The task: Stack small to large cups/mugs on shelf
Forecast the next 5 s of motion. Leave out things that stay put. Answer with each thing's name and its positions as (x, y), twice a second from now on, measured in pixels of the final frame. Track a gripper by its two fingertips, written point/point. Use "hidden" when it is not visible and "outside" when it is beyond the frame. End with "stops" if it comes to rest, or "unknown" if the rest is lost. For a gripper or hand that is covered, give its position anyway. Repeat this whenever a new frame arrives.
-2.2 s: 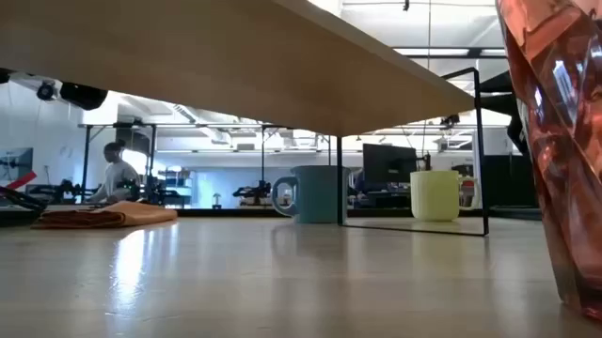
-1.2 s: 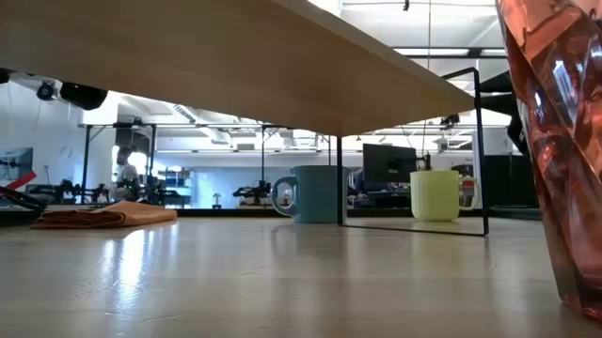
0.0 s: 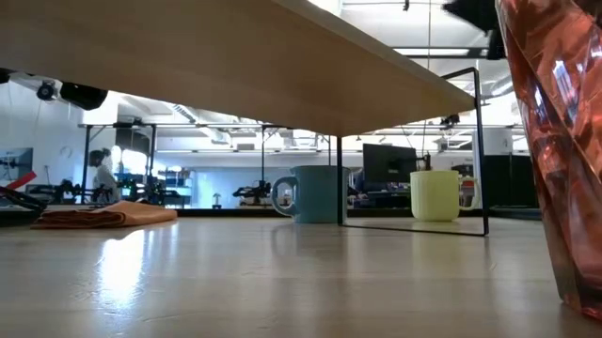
yellow-green mug: (440, 195) (440, 195) (440, 195) (440, 195) (440, 188) (441, 171) (441, 154) (413, 101) (367, 23) (360, 13) (363, 20)
right gripper: (442, 7)/(446, 9) outside (423, 59)/(434, 63) (437, 107)/(459, 122) (442, 126)/(464, 144) (448, 127)/(463, 139) (453, 129)/(463, 134) outside outside outside outside

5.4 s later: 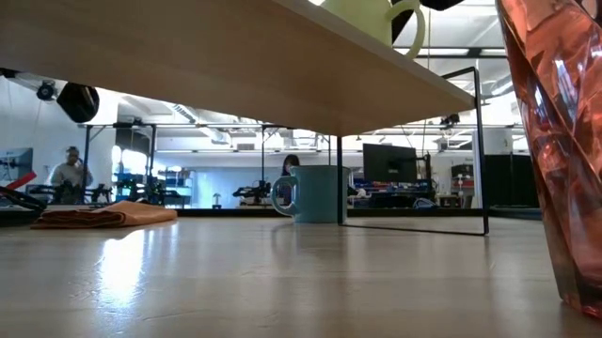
teal blue mug: (314, 194) (314, 194) (314, 194) (314, 194) (314, 194) (314, 194) (317, 194) (296, 156) hidden hidden hidden
right gripper: (374, 11)/(393, 38) (376, 10)/(401, 32) (378, 8)/(409, 27) (368, 56)/(394, 71) (344, 143)/(363, 149) (337, 177)/(351, 181) (340, 179)/(347, 182) (319, 142)/(325, 144) outside outside outside

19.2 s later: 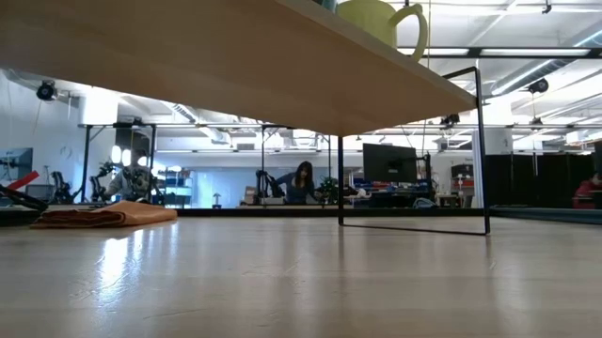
right gripper: outside outside outside outside outside outside outside (438, 3)/(436, 8) (454, 19)/(452, 25) (448, 60)/(446, 67) (467, 49)/(463, 58)

